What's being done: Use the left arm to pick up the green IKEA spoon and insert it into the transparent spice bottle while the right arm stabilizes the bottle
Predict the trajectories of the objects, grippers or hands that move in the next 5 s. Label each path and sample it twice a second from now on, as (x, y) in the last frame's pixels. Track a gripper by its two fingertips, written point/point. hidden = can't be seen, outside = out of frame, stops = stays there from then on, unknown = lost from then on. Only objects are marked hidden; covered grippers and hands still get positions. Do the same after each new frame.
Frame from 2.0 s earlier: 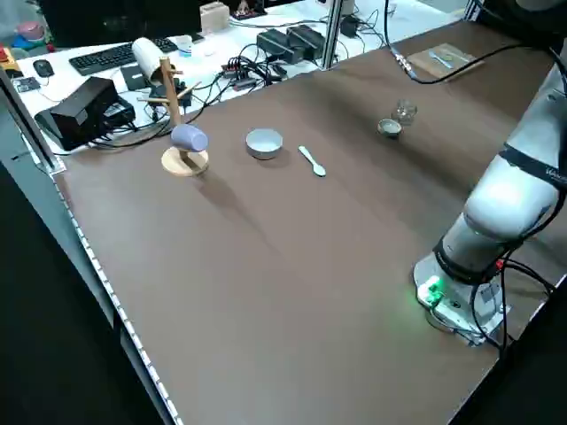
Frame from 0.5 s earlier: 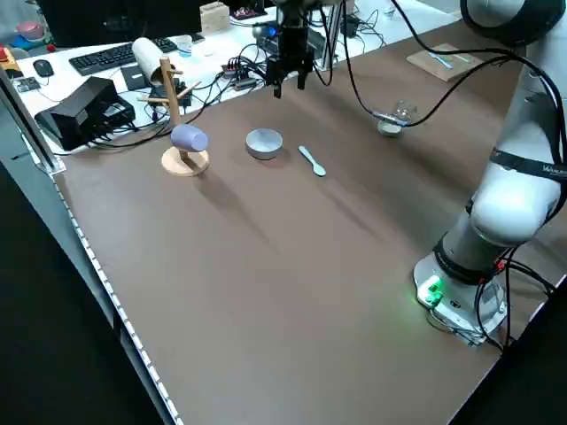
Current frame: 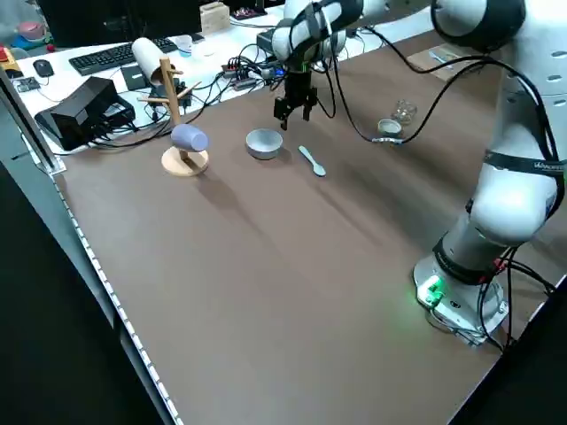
pale green spoon: (313, 162) (313, 162) (313, 162) (313, 162) (313, 162) (314, 159) (316, 154) (319, 146) (330, 127) (340, 110) (350, 100)
left gripper: (284, 129)/(307, 120) (289, 140)/(310, 132) (294, 151)/(314, 144) (297, 156)/(313, 150) (299, 157)/(310, 152) (301, 153)/(309, 150) (303, 147)/(310, 144) (306, 139)/(313, 136) (316, 121)/(323, 118) (326, 105)/(333, 101) (338, 94)/(345, 91)
right gripper: outside outside outside outside (415, 100)/(436, 110) (412, 101)/(432, 111) (407, 102)/(425, 113) (403, 103)/(418, 116) (400, 105)/(415, 118) stops

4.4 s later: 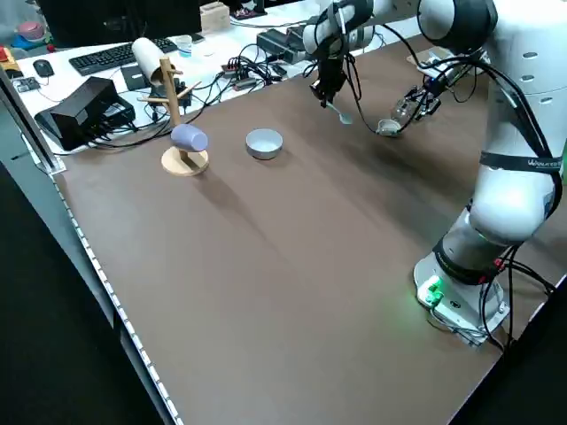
pale green spoon: (338, 112) (348, 102) (358, 93) (365, 86) hidden hidden hidden hidden hidden hidden hidden
left gripper: (323, 107)/(330, 104) (335, 97)/(343, 93) (347, 86)/(355, 82) (361, 78)/(369, 74) (379, 74)/(387, 71) (395, 73)/(402, 70) (404, 80)/(410, 77) (412, 86)/(418, 84) (415, 90)/(422, 87) (418, 93)/(424, 90) (420, 95)/(426, 93)

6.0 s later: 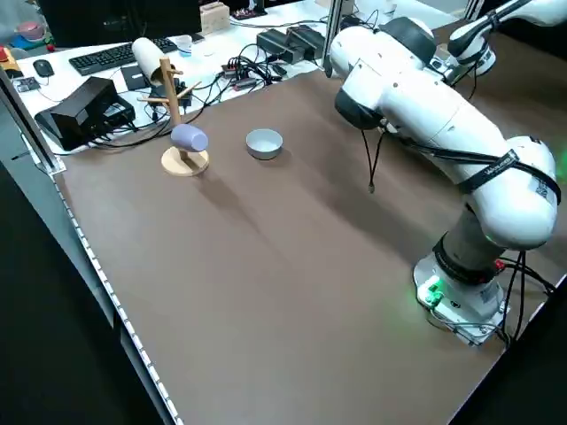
left gripper: (422, 102)/(428, 104) (421, 101)/(428, 104) (418, 98)/(429, 107) (416, 96)/(430, 108) (414, 93)/(428, 105) (409, 86)/(423, 98) (388, 65)/(404, 73) (366, 51)/(383, 55) (344, 37)/(362, 36) (326, 30)/(346, 25) (317, 34)/(341, 30)
right gripper: (400, 111)/(409, 119) (400, 111)/(409, 119) (400, 111)/(409, 119) (400, 111)/(409, 119) (400, 111)/(409, 119) (399, 110)/(410, 119) (397, 108)/(412, 120) (402, 95)/(416, 106) (406, 82)/(421, 92) (411, 72)/(425, 80) (416, 67)/(428, 73)

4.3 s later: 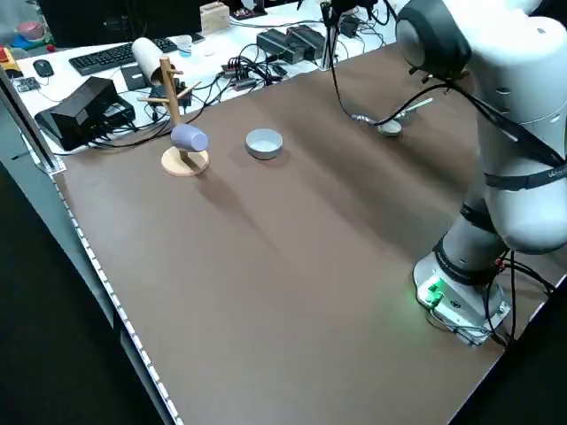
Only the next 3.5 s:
left gripper: (329, 28)/(348, 23) (320, 33)/(343, 29) (310, 35)/(336, 32) (302, 35)/(331, 32) (300, 35)/(328, 33) (305, 19)/(332, 16) (312, 8)/(338, 4) (316, 13)/(342, 6)
right gripper: (409, 73)/(423, 82) (414, 69)/(427, 75) (417, 66)/(429, 71) outside outside outside outside outside

